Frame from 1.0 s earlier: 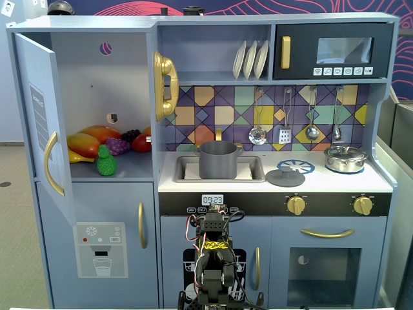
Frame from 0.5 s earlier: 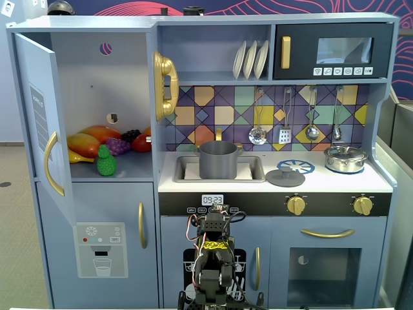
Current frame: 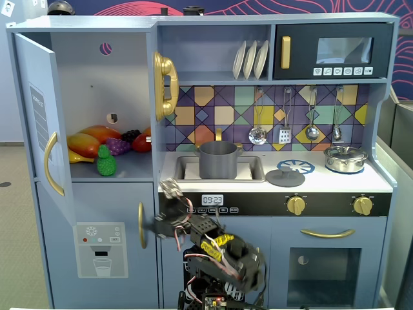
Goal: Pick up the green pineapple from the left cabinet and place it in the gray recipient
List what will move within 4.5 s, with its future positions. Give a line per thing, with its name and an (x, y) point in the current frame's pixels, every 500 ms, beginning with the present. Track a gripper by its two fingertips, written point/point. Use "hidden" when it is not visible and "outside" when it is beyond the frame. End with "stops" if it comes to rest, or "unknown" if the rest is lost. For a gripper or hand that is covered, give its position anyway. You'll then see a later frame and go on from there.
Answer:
green toy pineapple: (106, 161) (106, 161) (106, 161) (106, 159) (106, 156) hidden hidden hidden hidden (212, 156)
black robot gripper: (143, 226)/(157, 218) (122, 203)/(139, 195) (102, 180)/(121, 172) (92, 168)/(111, 160) (94, 162)/(110, 154) (123, 154)/(138, 147) (171, 143)/(185, 140) (206, 132)/(223, 132) (201, 132)/(221, 135) (214, 167)/(219, 168)

